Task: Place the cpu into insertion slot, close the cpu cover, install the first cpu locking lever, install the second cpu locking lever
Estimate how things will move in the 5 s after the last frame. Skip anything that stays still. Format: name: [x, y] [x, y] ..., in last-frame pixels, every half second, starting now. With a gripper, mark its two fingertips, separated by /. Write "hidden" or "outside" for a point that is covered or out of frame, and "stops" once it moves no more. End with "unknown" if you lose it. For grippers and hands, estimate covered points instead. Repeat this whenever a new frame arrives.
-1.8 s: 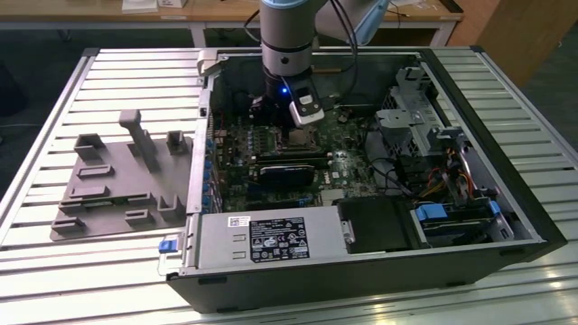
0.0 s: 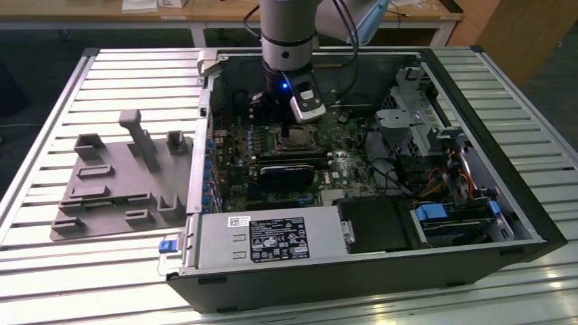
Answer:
gripper: [286, 137]/[286, 137] [286, 138]/[286, 138] [286, 138]/[286, 138] [286, 135]/[286, 135] [286, 132]/[286, 132] [287, 129]/[286, 129] [288, 129]/[288, 129] [289, 130]/[288, 130] [289, 131]/[288, 131] [289, 129]/[288, 129] [289, 126]/[289, 126]

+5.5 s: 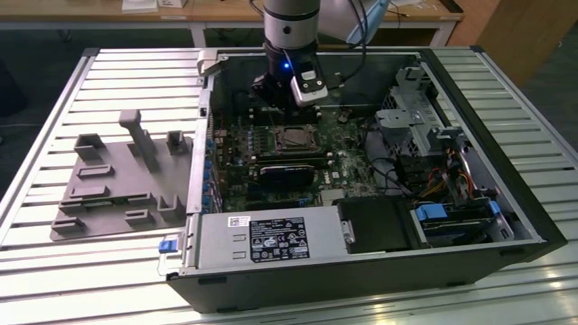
gripper: [289, 126]/[289, 126] [292, 126]/[291, 126] [294, 126]/[293, 126] [294, 126]/[294, 126] [294, 126]/[294, 125] [292, 126]/[292, 126] [285, 126]/[285, 126] [277, 126]/[277, 126] [269, 127]/[269, 127] [265, 125]/[265, 125] [264, 119]/[263, 119]

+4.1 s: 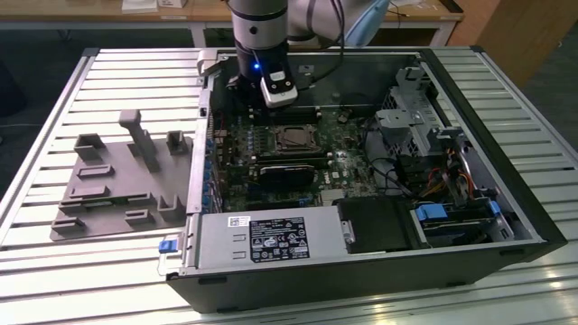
metal cpu locking lever: [272, 118] [272, 118] [272, 118] [272, 118] [272, 118] [272, 118] [273, 117] [280, 118] [285, 118] stops
gripper: [268, 127]/[268, 127] [265, 124]/[265, 124] [263, 118]/[263, 118] [261, 112]/[261, 112] [260, 109]/[260, 109] [260, 109]/[260, 109] [265, 110]/[265, 110] [274, 109]/[273, 109] [277, 109]/[277, 109] stops

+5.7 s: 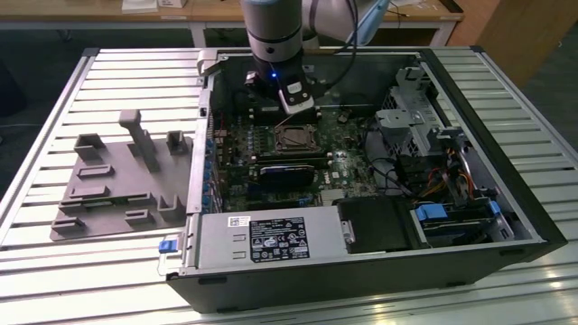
gripper: [284, 111]/[284, 111] [285, 113]/[285, 113] [289, 114]/[289, 114] [290, 114]/[290, 114] [292, 114]/[292, 114] [294, 114]/[294, 114] [294, 116]/[294, 116] stops

